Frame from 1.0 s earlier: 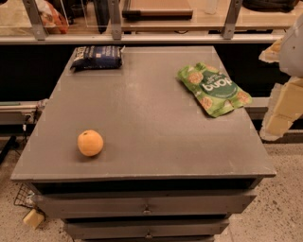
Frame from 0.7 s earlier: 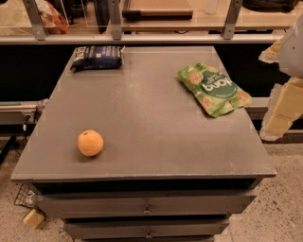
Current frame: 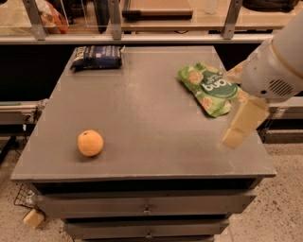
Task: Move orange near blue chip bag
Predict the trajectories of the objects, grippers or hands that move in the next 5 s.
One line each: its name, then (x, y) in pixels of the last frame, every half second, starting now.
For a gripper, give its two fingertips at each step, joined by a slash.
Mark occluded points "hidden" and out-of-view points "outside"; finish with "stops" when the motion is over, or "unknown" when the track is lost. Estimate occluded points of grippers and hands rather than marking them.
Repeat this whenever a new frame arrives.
orange: (90, 143) (90, 143) (90, 143) (90, 143) (90, 143) (90, 143) (90, 143) (90, 143) (90, 141) (97, 128) (107, 115)
robot gripper: (225, 145)/(224, 77) (175, 155)/(184, 92) (166, 156)/(177, 93) (154, 164)/(166, 102) (129, 167)/(144, 106) (109, 165)/(125, 108) (97, 165)/(112, 114) (84, 166)/(99, 121) (77, 153)/(86, 128) (84, 138)/(91, 116) (94, 125)/(101, 103)

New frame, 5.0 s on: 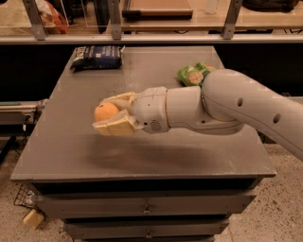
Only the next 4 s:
orange: (107, 115) (99, 88) (94, 64) (102, 54) (114, 56) (114, 58) (113, 61) (112, 65) (115, 64)
robot gripper: (94, 125)/(101, 103) (87, 98)/(94, 78) (83, 73)/(90, 54) (92, 62)/(99, 45) (103, 62)/(113, 47) (104, 64)/(114, 49) (103, 66)/(114, 52) (95, 82)/(128, 44) (95, 79)/(130, 41)

